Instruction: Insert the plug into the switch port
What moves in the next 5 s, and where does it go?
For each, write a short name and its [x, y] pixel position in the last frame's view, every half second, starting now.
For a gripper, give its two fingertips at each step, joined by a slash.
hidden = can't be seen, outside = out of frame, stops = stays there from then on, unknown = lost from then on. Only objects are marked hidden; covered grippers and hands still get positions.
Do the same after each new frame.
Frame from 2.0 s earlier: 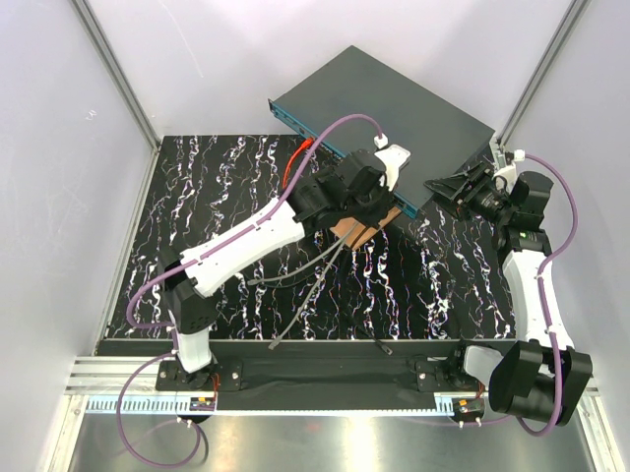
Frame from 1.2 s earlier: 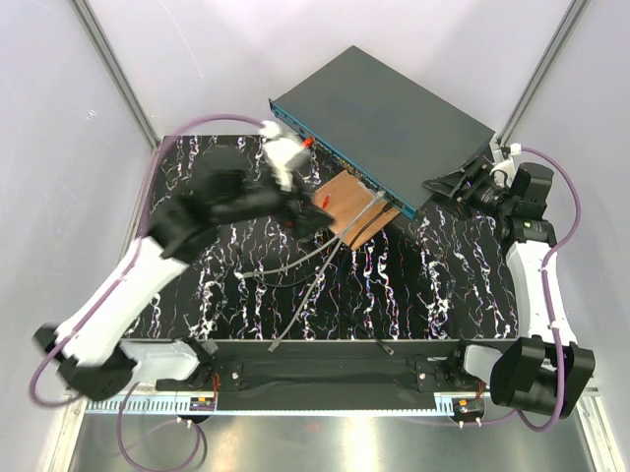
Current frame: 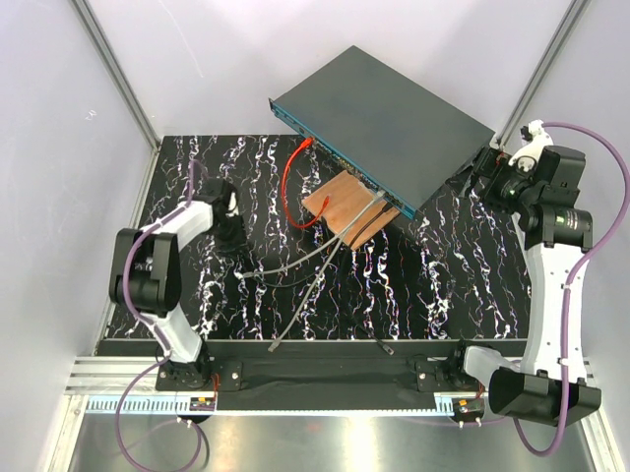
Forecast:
black network cable with plug: [270, 282] [263, 260] [253, 229] [257, 239] [265, 250] [268, 255] [266, 254] [259, 257] [254, 263] [252, 265] [267, 263]
grey network cable: [315, 252] [315, 252] [315, 252] [315, 252] [315, 252] [315, 252] [315, 252] [315, 252] [316, 253] [318, 256] [322, 262]
robot's left gripper: [237, 258]/[247, 255] [238, 242]/[239, 242] [199, 129]/[200, 129] [247, 182]/[248, 183] [282, 208]/[283, 208] [289, 204]/[289, 204] [292, 203]/[292, 204] [291, 199]/[292, 208] [284, 205]/[286, 215] [289, 210]/[290, 212] [292, 212]/[292, 213]
robot's right gripper: [449, 181]/[479, 191] [448, 176]/[478, 184] [432, 166]/[454, 164] [392, 171]/[400, 163] [333, 187]/[338, 180] [308, 199]/[314, 190] [300, 203]/[305, 197] [302, 200]/[302, 200] [304, 205]/[304, 205] [304, 205]/[304, 205] [336, 171]/[344, 175]

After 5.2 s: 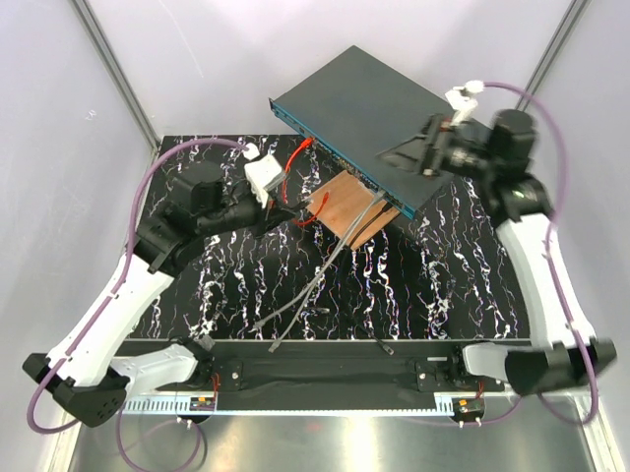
black network cable with plug: [277, 262] [303, 268] [327, 268] [336, 267] stops
robot's left gripper: [295, 213]/[295, 213] [341, 224]/[342, 224] [372, 214]/[372, 214] [376, 215]/[376, 215] [379, 212]/[380, 212] [378, 212]/[379, 212] [375, 209]/[376, 209] [378, 213]/[378, 214] [378, 216]/[378, 216] [378, 212]/[378, 213] [377, 210]/[378, 210]
robot's right gripper: [379, 156]/[392, 159] [442, 176]/[461, 193] [438, 173]/[450, 190] [435, 169]/[444, 187] [433, 176]/[438, 187] stops

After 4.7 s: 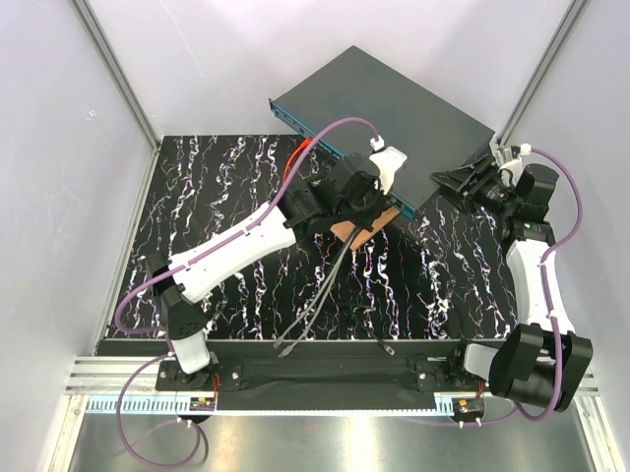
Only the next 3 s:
robot's left gripper: [378, 212]/[378, 212] [377, 207]/[377, 207] [382, 209]/[382, 209] [384, 209]/[384, 210] [383, 208]/[389, 211] [356, 197]/[374, 212] [259, 184]/[287, 199]
robot's right gripper: [433, 176]/[438, 188] [433, 176]/[438, 187] [433, 175]/[438, 187] [433, 175]/[438, 187] [433, 175]/[438, 186] [432, 176]/[438, 188] [444, 178]/[462, 189]

